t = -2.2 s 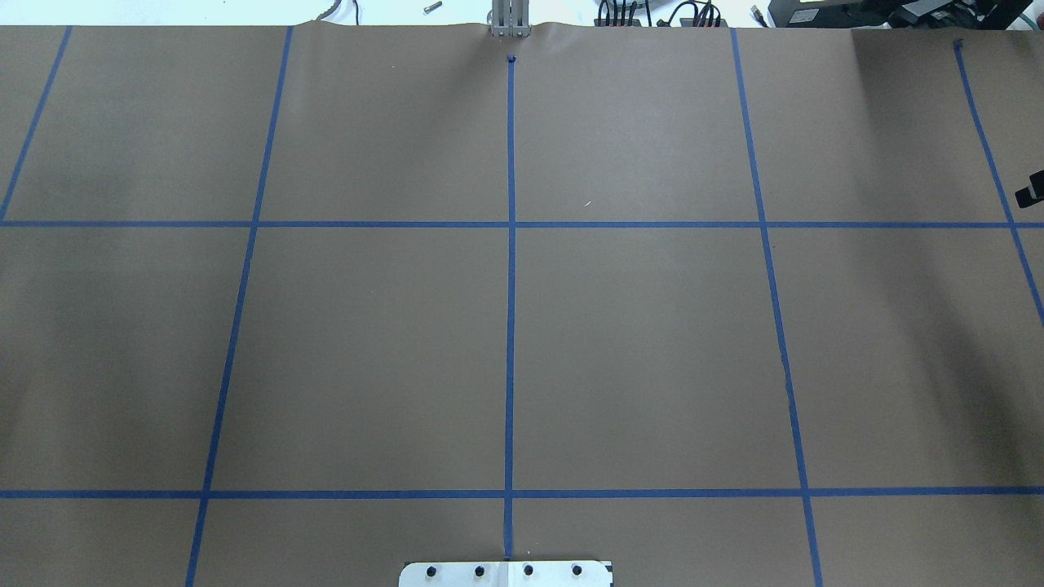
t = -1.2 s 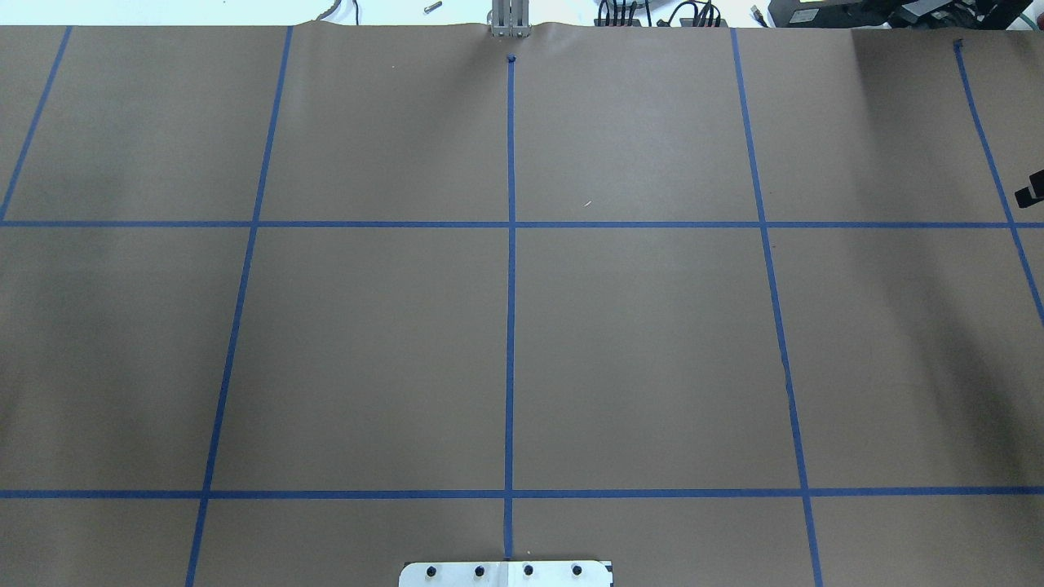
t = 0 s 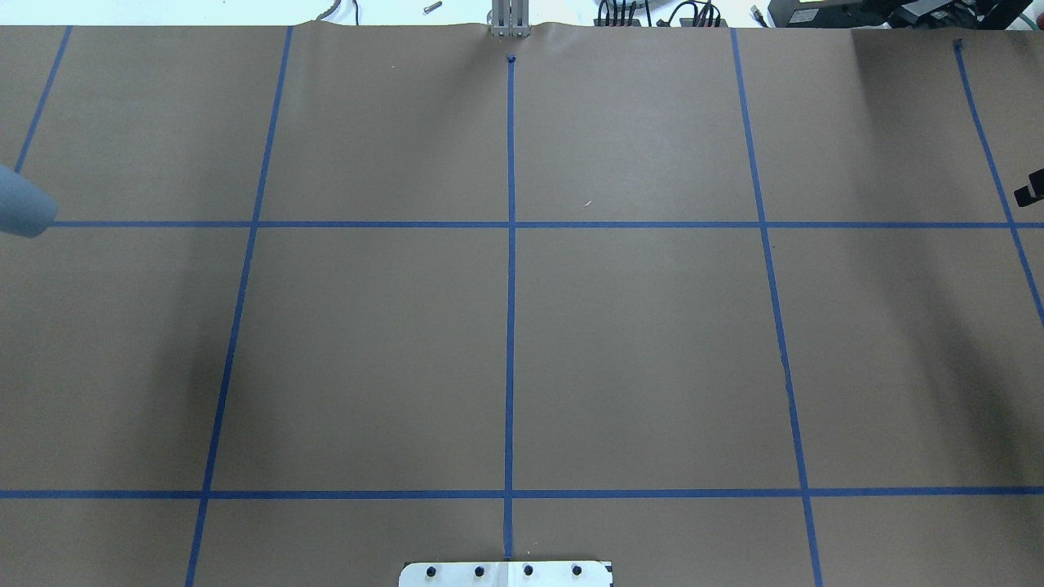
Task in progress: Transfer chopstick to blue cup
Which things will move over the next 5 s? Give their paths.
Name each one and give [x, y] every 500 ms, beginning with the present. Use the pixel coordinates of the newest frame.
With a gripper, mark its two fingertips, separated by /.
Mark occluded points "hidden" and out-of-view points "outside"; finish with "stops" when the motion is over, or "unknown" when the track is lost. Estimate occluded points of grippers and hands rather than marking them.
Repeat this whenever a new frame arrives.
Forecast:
blue cup: [10, 197] [187, 157] [403, 167] [484, 194] [512, 211] [511, 221] stops
robot's left gripper: outside [149, 147]/[151, 146] [369, 166]/[372, 166] [465, 194]/[467, 194] [482, 207]/[485, 206] [480, 216]/[482, 216] [470, 218]/[483, 217] [414, 198]/[469, 190] [259, 187]/[329, 187] [210, 187]/[279, 191] [207, 188]/[276, 191]
robot's right gripper: [1005, 198]/outside [1005, 197]/outside [1004, 195]/outside [1002, 192]/outside [1001, 193]/outside [1002, 193]/outside [1002, 193]/outside [1000, 191]/outside [1015, 209]/outside outside outside

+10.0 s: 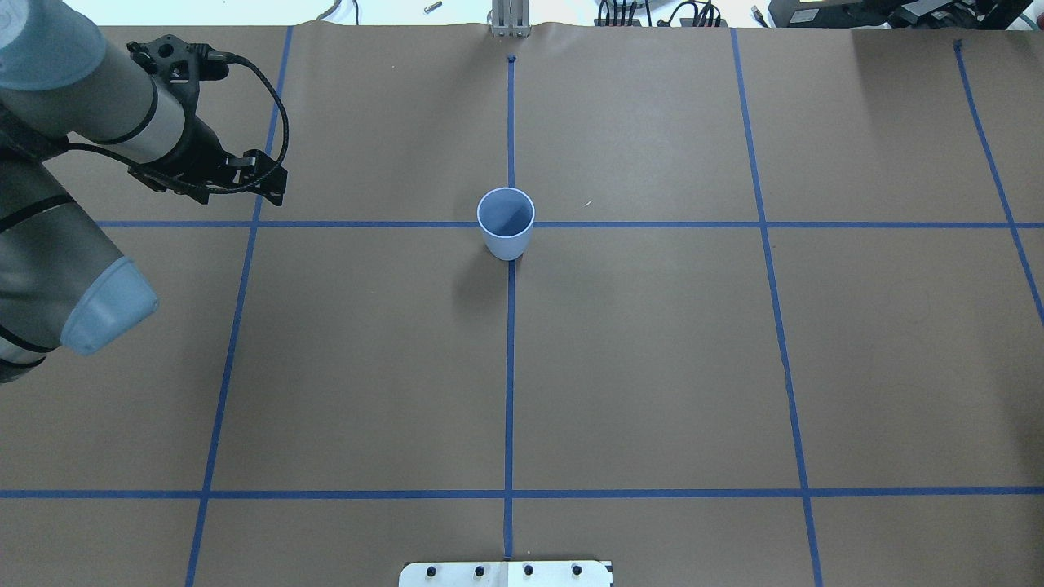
pink chopstick: hidden hidden hidden hidden hidden [946, 123] [782, 121] [636, 122] [593, 142] [549, 161] [522, 183]
robot's left gripper: [209, 196]/[277, 198] [211, 197]/[278, 199] [218, 195]/[283, 195] [220, 194]/[285, 195] [217, 191]/[282, 192] [202, 198]/[266, 199] [192, 204]/[254, 206] stops
robot's right gripper: outside outside outside outside outside [981, 101]/[988, 101] [782, 108]/[789, 110] [645, 101]/[652, 105] [563, 115]/[570, 119] [528, 137]/[535, 141] [523, 166]/[529, 170]

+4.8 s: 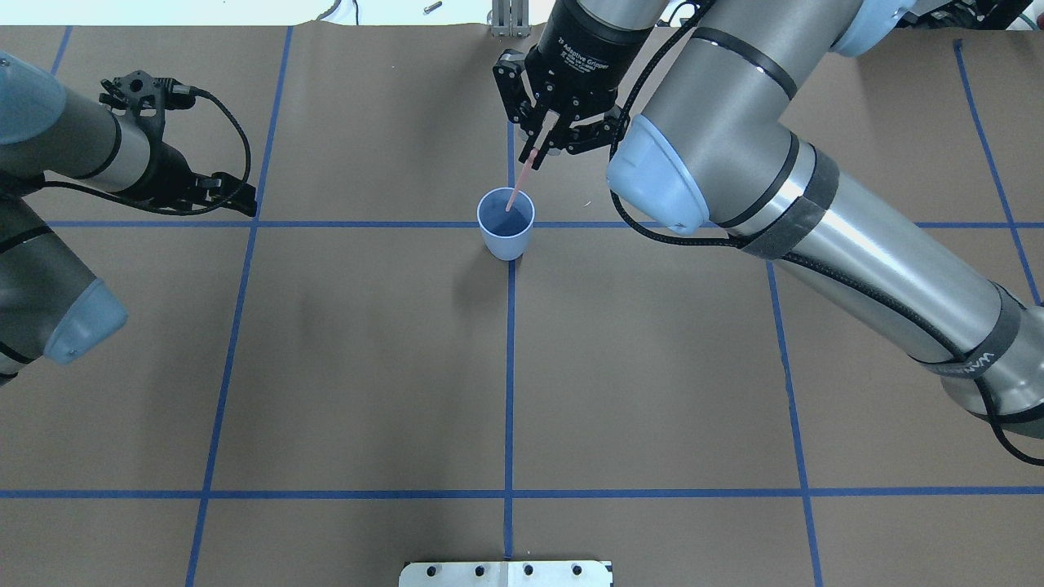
pink chopstick: [524, 173] [519, 197] [515, 221] [506, 233] stops
robot's left gripper: [191, 206]/[251, 209] [192, 206]/[251, 209] [189, 207]/[249, 210] [187, 207]/[246, 210] [185, 205]/[245, 208] [113, 195]/[175, 203] outside/[48, 200] outside outside stops
robot's right gripper: [525, 157]/[532, 161] [521, 170]/[528, 174] [499, 154]/[525, 168] [521, 122]/[552, 138] [704, 87]/[732, 96] [917, 126]/[943, 127] outside outside outside outside outside

